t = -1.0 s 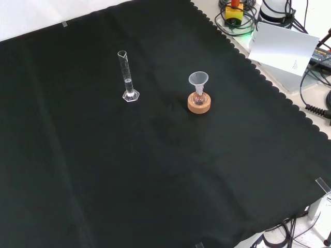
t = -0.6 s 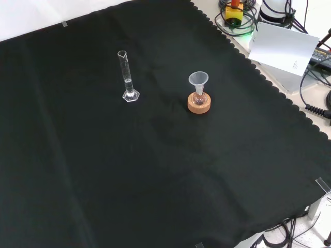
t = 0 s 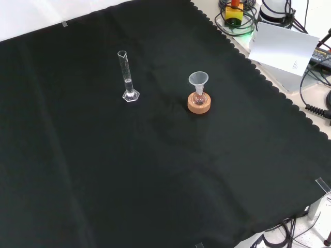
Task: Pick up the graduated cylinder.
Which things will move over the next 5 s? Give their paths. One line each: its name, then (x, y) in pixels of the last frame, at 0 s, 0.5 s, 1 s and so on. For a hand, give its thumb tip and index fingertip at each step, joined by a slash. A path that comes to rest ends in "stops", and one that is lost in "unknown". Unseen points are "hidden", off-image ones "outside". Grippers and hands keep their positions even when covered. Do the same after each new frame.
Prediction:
five-fingered robot hand: outside outside outside outside (129, 21)/(95, 13) (129, 23)/(95, 14) (135, 35)/(101, 28) (142, 48)/(106, 41) (145, 58)/(109, 52) (145, 62)/(109, 57) (143, 66)/(109, 61)

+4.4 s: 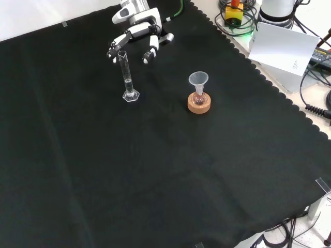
five-fingered robot hand: (145, 61)/(109, 56) (143, 65)/(109, 61) (141, 69)/(109, 65) (139, 73)/(108, 68) (138, 76)/(107, 71) (136, 77)/(109, 74) (135, 78)/(110, 75) (134, 77)/(110, 75) (132, 76)/(111, 76) (130, 76)/(113, 76) (129, 74)/(115, 76)

